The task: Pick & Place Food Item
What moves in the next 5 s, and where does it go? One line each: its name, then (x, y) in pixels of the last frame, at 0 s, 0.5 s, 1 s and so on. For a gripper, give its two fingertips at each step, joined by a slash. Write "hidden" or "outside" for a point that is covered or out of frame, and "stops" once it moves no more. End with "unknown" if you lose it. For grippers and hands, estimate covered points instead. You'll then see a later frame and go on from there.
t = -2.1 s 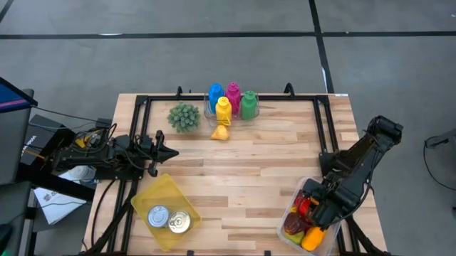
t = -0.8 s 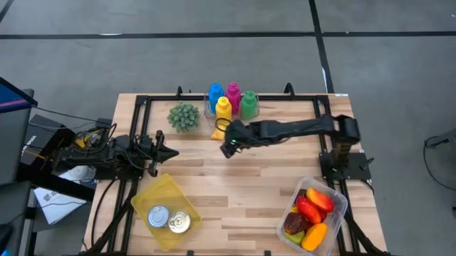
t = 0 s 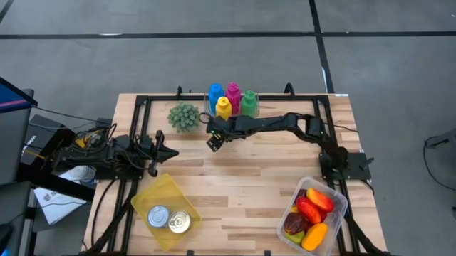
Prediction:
yellow toy pear: (220, 133) (217, 134) (214, 153) (240, 186) (270, 202) (299, 208) (316, 227) (310, 238) (308, 238) stops
robot's right gripper: (216, 140)/(226, 132) (219, 140)/(225, 135) (220, 155)/(224, 150) (238, 197)/(238, 189) (271, 214)/(269, 205) (307, 206)/(313, 199) (326, 232)/(332, 223) (322, 240)/(327, 229) (318, 241)/(324, 229) (311, 240)/(318, 228) (305, 229)/(311, 216)

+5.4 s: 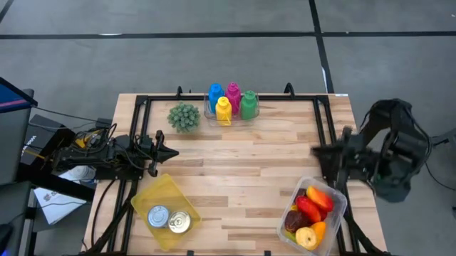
robot's right gripper: (309, 157)/(310, 152) (309, 144)/(309, 144) (288, 151)/(288, 151) (303, 130)/(303, 130) (291, 146)/(291, 146) (287, 156)/(287, 156) stops

